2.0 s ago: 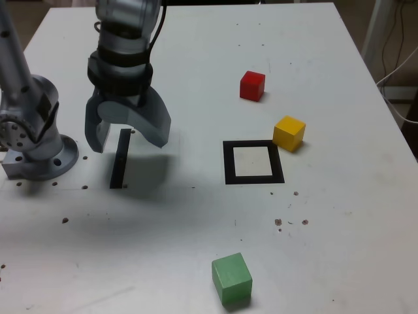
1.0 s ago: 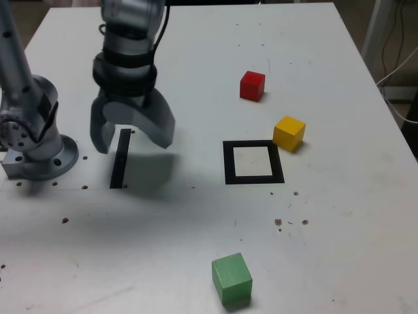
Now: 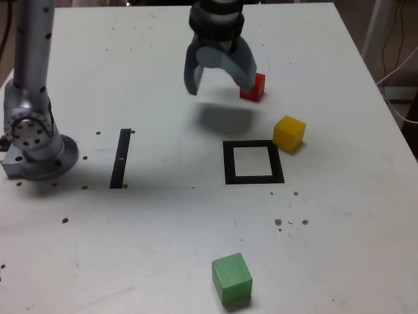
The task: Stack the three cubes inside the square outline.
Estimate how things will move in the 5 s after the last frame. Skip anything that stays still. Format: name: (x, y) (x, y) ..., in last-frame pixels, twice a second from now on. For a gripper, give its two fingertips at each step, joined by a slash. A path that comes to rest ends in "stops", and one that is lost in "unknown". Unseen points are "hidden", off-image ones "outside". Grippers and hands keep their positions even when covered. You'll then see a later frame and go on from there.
red cube: (252, 86) (252, 86) (252, 86) (251, 86) (248, 86) (243, 88) (238, 102) (233, 116) (239, 133) (248, 150) (251, 154)
gripper: (248, 101)/(199, 87) (271, 93)/(226, 76) (273, 98)/(235, 82) (253, 91)/(238, 85) (250, 93)/(236, 86) (251, 94)/(238, 87) (249, 99)/(233, 93) (240, 122)/(222, 118) (246, 147)/(228, 143) (255, 159)/(237, 155) (288, 168)/(234, 155)

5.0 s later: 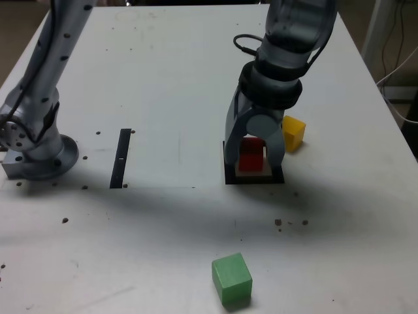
yellow cube: (289, 133) (289, 133) (289, 133) (289, 133) (289, 133) (289, 133) (288, 130) (282, 116) (257, 118) (248, 125) (250, 132)
gripper: (288, 168)/(234, 155) (286, 131)/(229, 117) (314, 137)/(261, 114) (318, 147)/(271, 122) (307, 152)/(275, 134) (290, 143)/(276, 135) (295, 142)/(280, 134) (292, 121)/(276, 114) (257, 127)/(239, 122) (252, 133)/(234, 129) (252, 141)/(235, 136)

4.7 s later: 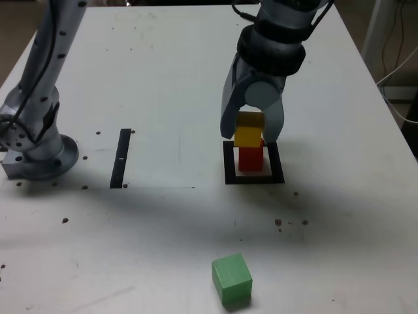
yellow cube: (249, 130) (252, 133) (254, 137) (254, 137) (254, 137) hidden hidden hidden hidden hidden hidden
gripper: (252, 138)/(234, 134) (261, 145)/(236, 138) (288, 149)/(233, 133) (283, 140)/(226, 124) (269, 148)/(208, 125) (276, 202)/(211, 168) (264, 246)/(202, 200) (252, 280)/(199, 221) (247, 287)/(211, 219) (250, 305)/(217, 239) (239, 288)/(222, 254)

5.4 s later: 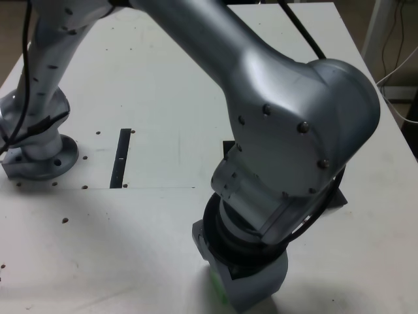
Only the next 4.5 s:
green cube: (231, 278) (223, 268) (220, 192) (243, 136) (247, 114) (255, 114) (263, 119) stops
gripper: (237, 278)/(226, 258) (233, 274)/(223, 254) (232, 199)/(217, 183) (255, 140)/(235, 133) (255, 112)/(235, 108) (263, 118)/(244, 113) (301, 129)/(243, 115) (299, 123)/(239, 109) (262, 97)/(199, 85) (196, 105)/(134, 99)

